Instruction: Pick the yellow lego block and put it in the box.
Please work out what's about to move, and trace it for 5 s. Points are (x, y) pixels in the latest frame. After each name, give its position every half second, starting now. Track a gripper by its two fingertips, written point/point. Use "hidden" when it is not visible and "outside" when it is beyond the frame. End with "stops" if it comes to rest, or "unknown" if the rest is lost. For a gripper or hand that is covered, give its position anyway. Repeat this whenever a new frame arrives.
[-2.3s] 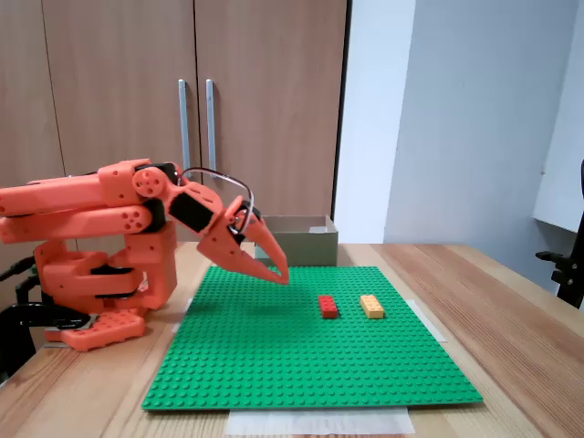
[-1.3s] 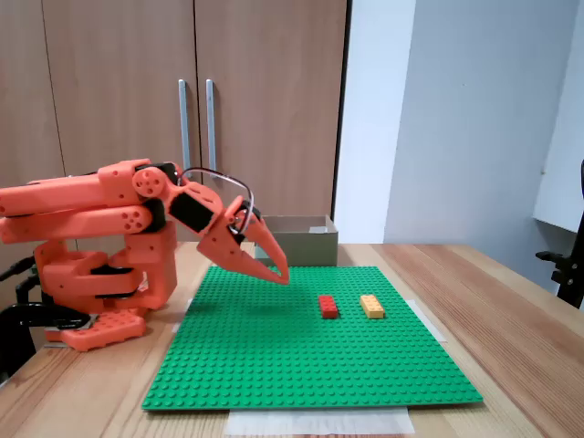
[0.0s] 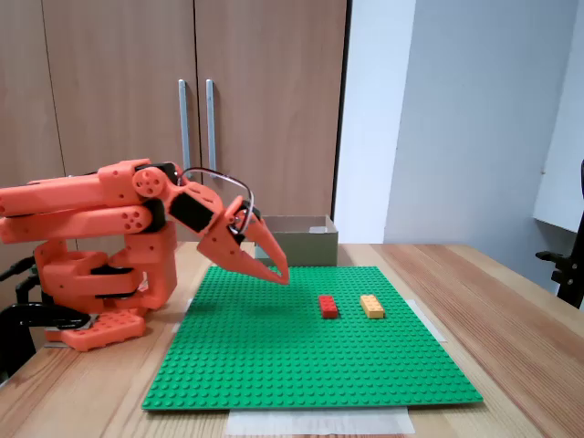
gripper: (280, 299)/(280, 299) (280, 299)/(280, 299) (280, 299)/(280, 299) (280, 299)/(280, 299) (279, 300)/(281, 299) (268, 292)/(270, 291) (270, 252)/(274, 250) (304, 235)/(310, 232) (345, 245)/(357, 241) (354, 288)/(379, 284) (362, 297)/(390, 292)

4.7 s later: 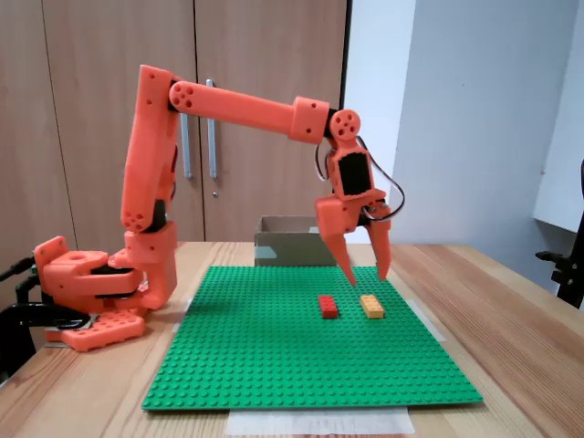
yellow lego block: (371, 307) (371, 307) (371, 307) (371, 307) (371, 307) (371, 307) (370, 307) (370, 307) (357, 304) (361, 277) (337, 220)
gripper: (361, 289)/(386, 283) (361, 303)/(389, 298) (362, 311)/(390, 308) (365, 312)/(392, 309) (361, 313)/(389, 311) (360, 314)/(390, 312) (358, 313)/(379, 312) (360, 311)/(372, 310) (351, 308)/(362, 307) (357, 278)/(369, 277) (332, 221)/(343, 217)

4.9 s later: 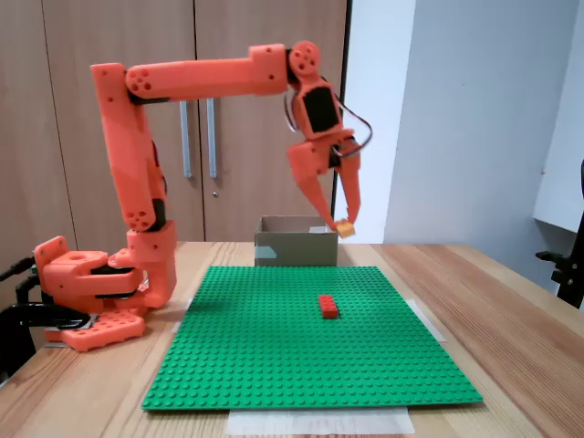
yellow lego block: (344, 228) (309, 188) (283, 172) (290, 168) (301, 191) (298, 220) (298, 233) hidden hidden hidden hidden
gripper: (339, 232)/(350, 229) (302, 191)/(312, 186) (274, 175)/(280, 169) (283, 167)/(289, 162) (295, 196)/(301, 193) (289, 227)/(294, 225) (293, 237)/(298, 234) (292, 240)/(298, 238) (293, 240)/(300, 237) (291, 239)/(302, 234) (298, 222)/(301, 220)

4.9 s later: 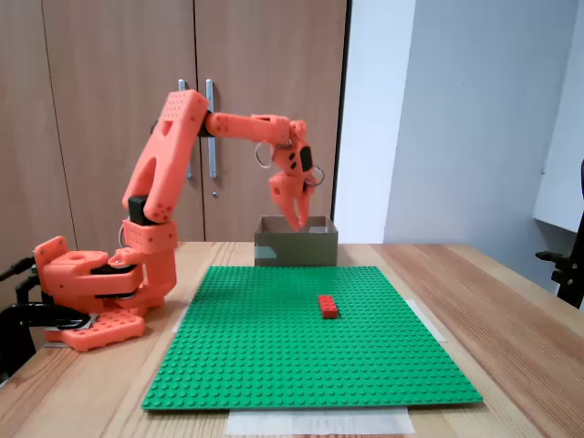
gripper: (296, 231)/(301, 228) (300, 203)/(301, 203) (313, 168)/(313, 168) (329, 148)/(329, 148) (347, 149)/(347, 149) (352, 134)/(352, 134) (336, 155)/(336, 155) (321, 199)/(321, 199) (309, 245)/(309, 245) (300, 276)/(300, 276) (294, 287)/(294, 287)

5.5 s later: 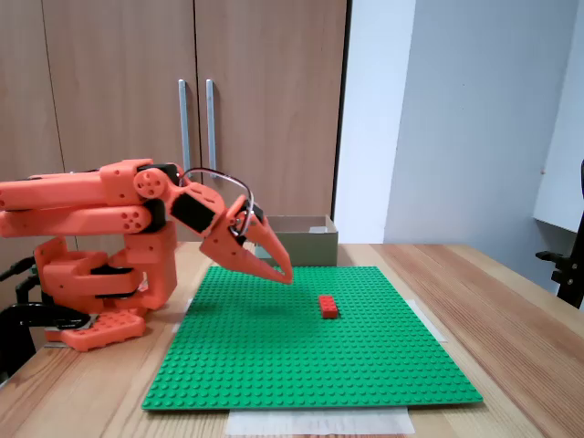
gripper: (286, 294)/(286, 294) (279, 301)/(279, 301) stops

